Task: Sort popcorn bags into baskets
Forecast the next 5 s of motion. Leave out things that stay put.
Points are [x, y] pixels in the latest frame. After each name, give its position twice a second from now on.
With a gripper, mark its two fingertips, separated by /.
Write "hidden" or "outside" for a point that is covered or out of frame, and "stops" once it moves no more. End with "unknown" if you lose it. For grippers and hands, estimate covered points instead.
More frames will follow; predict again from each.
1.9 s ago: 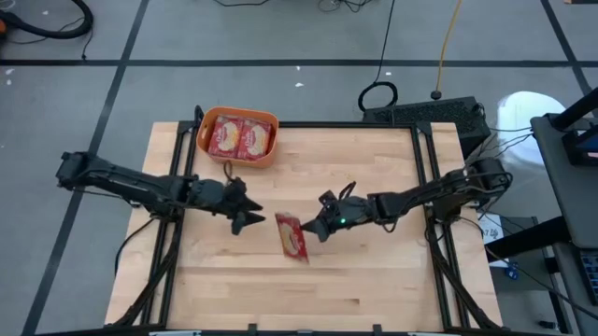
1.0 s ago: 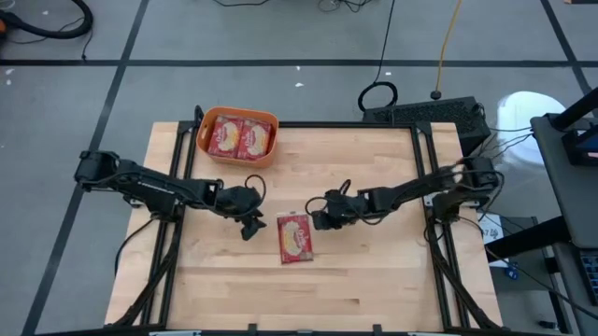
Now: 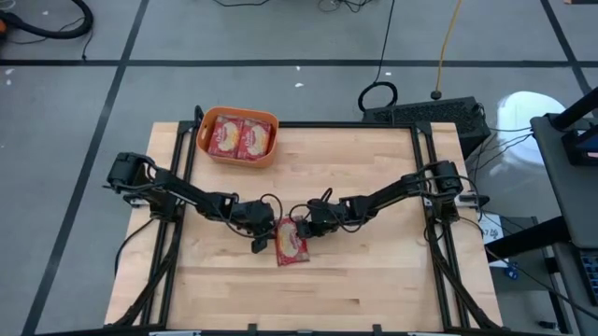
red popcorn bag: [291, 241] [287, 238] [281, 237] [292, 215] [297, 199] [295, 191] [294, 184] [285, 161] [279, 124] [294, 115] [326, 104]
robot's left gripper: [275, 230]/[276, 238] [273, 234]/[274, 242] [267, 214]/[268, 221] [273, 195]/[272, 207] [280, 182]/[280, 193] [291, 188]/[291, 192] [291, 183]/[291, 185] [280, 162]/[280, 163] [273, 127]/[273, 129] [286, 116]/[286, 118] [318, 107]/[318, 109]
robot's right gripper: [295, 232]/[300, 231] [296, 231]/[296, 231] [288, 230]/[289, 230] [301, 210]/[302, 209] [308, 194]/[309, 194] [307, 186]/[308, 185] [307, 182]/[309, 180] [323, 163]/[327, 157] [341, 159]/[343, 152] [348, 168]/[345, 158] [359, 150]/[354, 137]

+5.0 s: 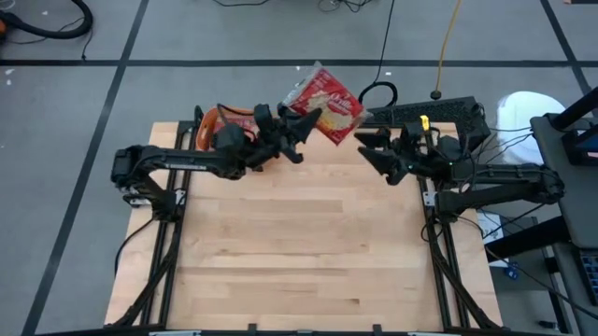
red popcorn bag: [326, 104] [336, 111] [346, 118] [354, 123] [350, 183] [356, 202] [361, 209] [366, 216] [365, 217] [363, 215] [361, 213]
robot's left gripper: [318, 107]/[318, 109] [334, 109]/[334, 111] [341, 120]/[342, 122] [340, 136]/[343, 143] [302, 133]/[305, 139] [321, 143]/[326, 147] [346, 167]/[351, 173] [356, 199]/[361, 209] [354, 203]/[359, 212] [354, 208]/[356, 214] [353, 210]/[353, 211]
robot's right gripper: [359, 150]/[354, 137] [363, 131]/[357, 121] [361, 129]/[357, 125] [365, 127]/[364, 126] [359, 177]/[358, 176] [362, 197]/[361, 196] [373, 212]/[372, 211] [371, 214]/[371, 213] [368, 217]/[368, 216] [364, 214]/[364, 212] [363, 211]/[362, 209]

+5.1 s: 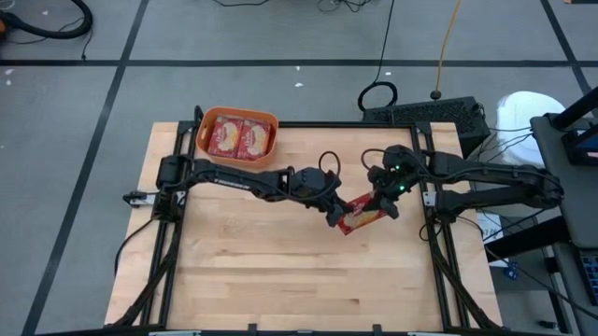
red popcorn bag: [361, 213] [357, 191] [340, 160] [302, 114] [280, 105] [262, 106] [253, 112] [250, 121] [249, 128] [251, 132] [252, 136]
robot's left gripper: [353, 209]/[353, 210] [355, 196]/[355, 197] [335, 160]/[335, 161] [293, 111]/[294, 112] [256, 93]/[257, 93] [245, 98]/[246, 98] [244, 114]/[245, 113] [243, 122]/[245, 122] [242, 130]/[243, 130] [243, 136]/[245, 136] [248, 139]/[250, 138]
robot's right gripper: [362, 210]/[362, 208] [366, 198]/[365, 189] [373, 158]/[375, 147] [371, 159]/[373, 147] [365, 159]/[368, 149] stops

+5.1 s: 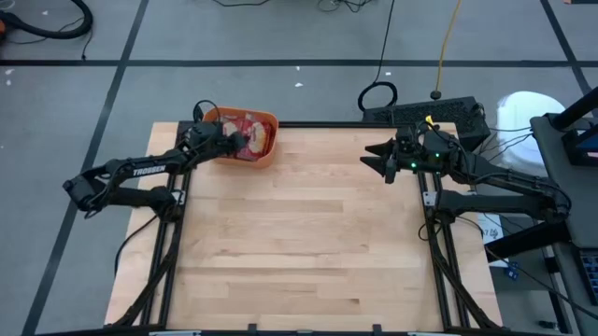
robot's left gripper: [247, 139]/[250, 138] [240, 135]/[246, 132] [235, 114]/[239, 114] [230, 97]/[231, 98] [231, 97]/[231, 97] [227, 125]/[227, 125] [232, 136]/[232, 137] [238, 158]/[238, 158] [240, 184]/[240, 184] [244, 196]/[244, 196] [241, 197]/[241, 197]
robot's right gripper: [361, 157]/[365, 149] [361, 157]/[365, 149] [361, 158]/[365, 149] [361, 157]/[365, 146] [365, 151]/[365, 148] [371, 159]/[371, 158] [368, 158]/[368, 158] [363, 159]/[363, 159] [356, 181]/[356, 181] [363, 192]/[363, 192] [366, 197]/[366, 197]

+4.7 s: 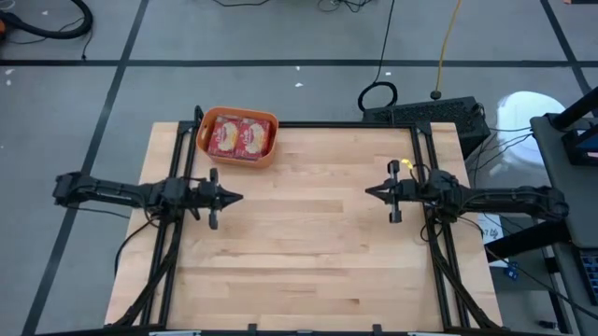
robot's right gripper: [365, 192]/[365, 192] [367, 196]/[367, 196] [369, 196]/[369, 196] [375, 185]/[375, 185] [374, 192]/[374, 192] [375, 199]/[375, 199] [374, 197]/[374, 197] [375, 203]/[375, 203] stops

